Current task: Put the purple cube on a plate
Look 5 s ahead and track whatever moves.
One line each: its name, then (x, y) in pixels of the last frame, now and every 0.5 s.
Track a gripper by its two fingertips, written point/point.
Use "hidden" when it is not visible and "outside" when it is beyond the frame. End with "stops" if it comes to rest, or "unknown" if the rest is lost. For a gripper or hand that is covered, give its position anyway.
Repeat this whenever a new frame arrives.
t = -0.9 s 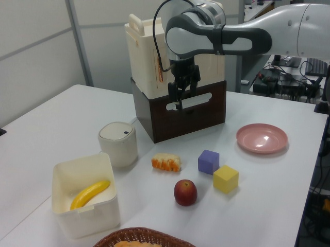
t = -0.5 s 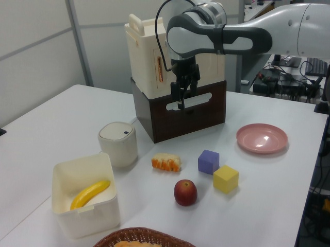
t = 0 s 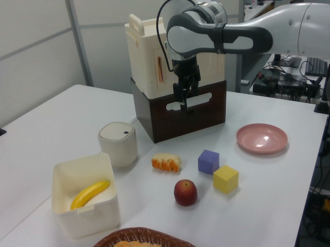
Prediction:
purple cube: (209, 162) (209, 162) (209, 162) (209, 162) (209, 162) (209, 162) (209, 162) (209, 162) (207, 154) (217, 128) (235, 110)
gripper: (195, 96)/(185, 109) (195, 96)/(185, 110) (193, 96)/(184, 111) (192, 103)/(183, 116) (194, 119)/(184, 132) (204, 132)/(195, 145) (217, 145)/(207, 157) (215, 152)/(206, 165) (210, 151)/(203, 159) (220, 123)/(213, 131) (238, 103)/(232, 110)

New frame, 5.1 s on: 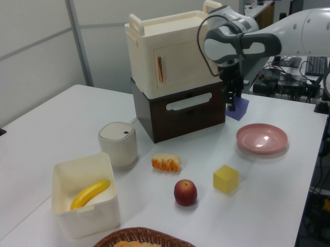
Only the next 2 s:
purple cube: (237, 108) (254, 124) (253, 130) stops
gripper: (240, 103)/(234, 110) (257, 118)/(252, 125) (257, 114)/(250, 127) (233, 101)/(226, 114) (205, 104)/(197, 118)

